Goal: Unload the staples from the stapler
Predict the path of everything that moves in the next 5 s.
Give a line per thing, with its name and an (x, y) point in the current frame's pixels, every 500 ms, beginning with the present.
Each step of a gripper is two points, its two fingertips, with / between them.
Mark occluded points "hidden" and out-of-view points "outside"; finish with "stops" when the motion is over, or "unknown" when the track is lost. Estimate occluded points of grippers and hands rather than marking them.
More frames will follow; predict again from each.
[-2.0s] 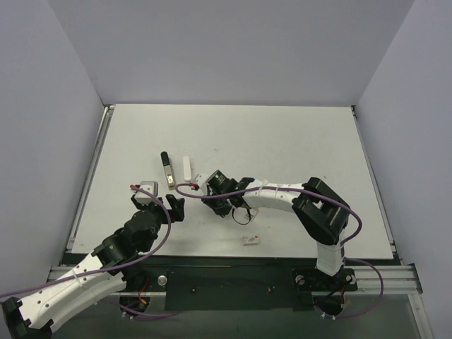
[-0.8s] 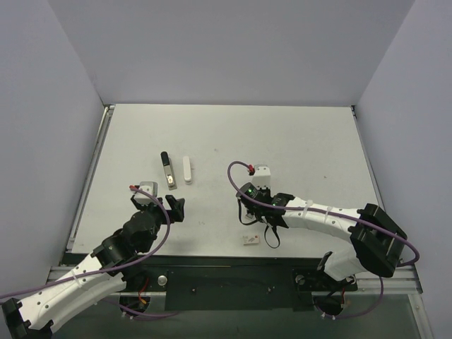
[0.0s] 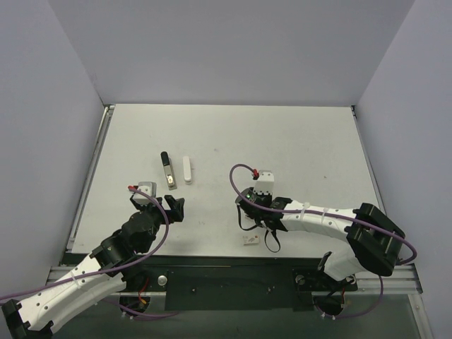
white staple box sleeve: (251, 240) (251, 240) (251, 240) (251, 240) (251, 240) (251, 240) (251, 240) hidden (235, 234) (231, 231) (228, 229)
robot's left gripper: (161, 198)/(182, 198) (161, 198)/(182, 198) (161, 198)/(182, 198) (161, 198)/(182, 198) (161, 198)/(183, 199) (167, 202)/(189, 204) (169, 203)/(191, 206) (170, 204)/(191, 207) (169, 204)/(191, 207) (169, 204)/(191, 207) (172, 207)/(194, 210)
robot's right gripper: (253, 207)/(258, 207) (252, 208)/(257, 208) (251, 209)/(257, 209) (250, 209)/(256, 209) (251, 203)/(259, 204) (261, 227)/(268, 226) (259, 247)/(267, 244) (252, 249)/(261, 243) (241, 243)/(250, 238) (227, 234)/(236, 230) (249, 210)/(258, 207)

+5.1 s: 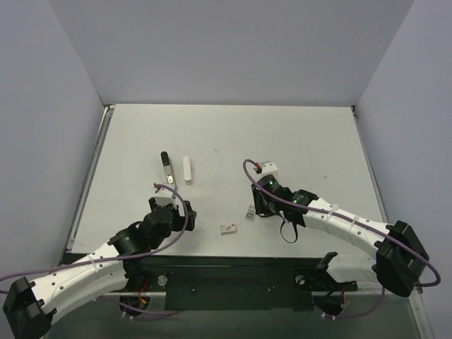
small inner tray of staples: (251, 213) (251, 213) (251, 213) (251, 213) (251, 213) (251, 213) (250, 213) (249, 212) (247, 214) (248, 219) (249, 223)
robot's left gripper: (174, 209)/(195, 212) (176, 211)/(197, 214) (176, 211)/(197, 214) (176, 211)/(197, 214) (176, 211)/(197, 214) (176, 211)/(197, 214) (176, 211)/(197, 214) (176, 211)/(197, 213) (176, 211)/(197, 214) (184, 218)/(195, 220) (197, 225)/(197, 225)
robot's right gripper: (256, 205)/(264, 203) (254, 207)/(261, 203) (250, 203)/(256, 200) (251, 203)/(256, 200) (253, 205)/(257, 202) (253, 205)/(257, 202) (253, 207)/(258, 204) (253, 207)/(256, 205) (252, 210)/(253, 209) (253, 213)/(254, 212) (255, 218)/(257, 218)

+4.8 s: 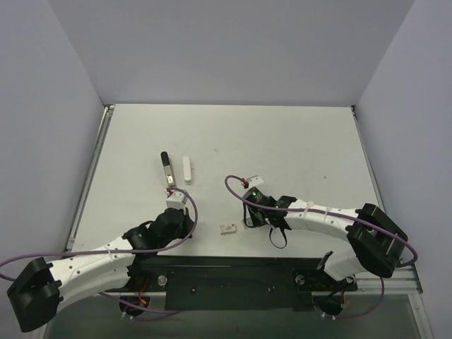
small inner tray of staples: (249, 222) (249, 224) (246, 226) (242, 226) (238, 227) (235, 226) (233, 226) (231, 225) (231, 223) (230, 220) (230, 218)
robot's left gripper: (194, 223)/(194, 223) (204, 227)/(204, 227) (211, 230)/(211, 230) (216, 230)/(216, 230) (216, 230)/(216, 230) (216, 231)/(216, 231) (217, 231)/(217, 231) (217, 231)/(217, 231) (219, 231)/(219, 231) stops
robot's right gripper: (255, 218)/(257, 218) (254, 220)/(256, 220) (255, 224)/(257, 224) (249, 226)/(251, 225) (247, 224)/(248, 223) (246, 224)/(248, 223) (243, 222)/(245, 221) (242, 221)/(244, 221) (242, 217)/(244, 217) stops

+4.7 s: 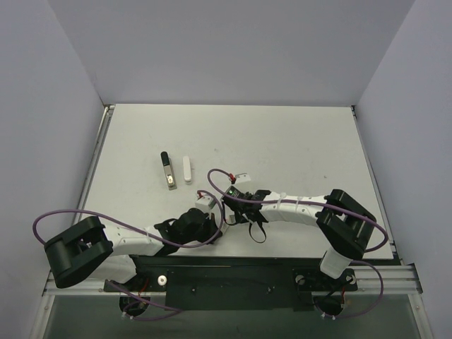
robot's right gripper: (243, 216)/(245, 215) (244, 215)/(245, 214) (245, 211)/(247, 211) (241, 209)/(243, 209) (240, 211)/(241, 211) (244, 217)/(246, 216) (246, 219)/(248, 219) (249, 223)/(251, 223) (250, 226)/(252, 225) (252, 229)/(254, 228) (249, 230)/(251, 230)

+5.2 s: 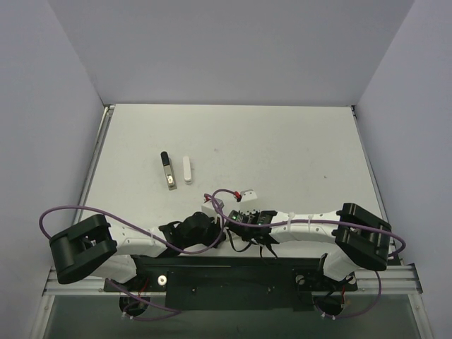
white staple box sleeve: (231, 232) (233, 233) (235, 234) (237, 234) (241, 233) (239, 232) (237, 232) stops
robot's left gripper: (226, 236)/(226, 236) (226, 237)/(226, 237) (225, 237)/(225, 237) (220, 235)/(220, 235) (229, 233)/(229, 233) (231, 233)/(231, 233) (227, 232)/(227, 232) (217, 233)/(217, 233) (203, 218)/(206, 219) (183, 205)/(203, 212) (182, 198)/(205, 205)
robot's right gripper: (248, 230)/(250, 230) (246, 228)/(252, 227) (264, 224)/(266, 224) (259, 229)/(261, 228) (255, 231)/(257, 231) (250, 232)/(252, 232) (244, 231)/(246, 231) (253, 225)/(256, 225) (266, 217)/(275, 217) (271, 208)/(293, 209) (270, 196)/(299, 197)

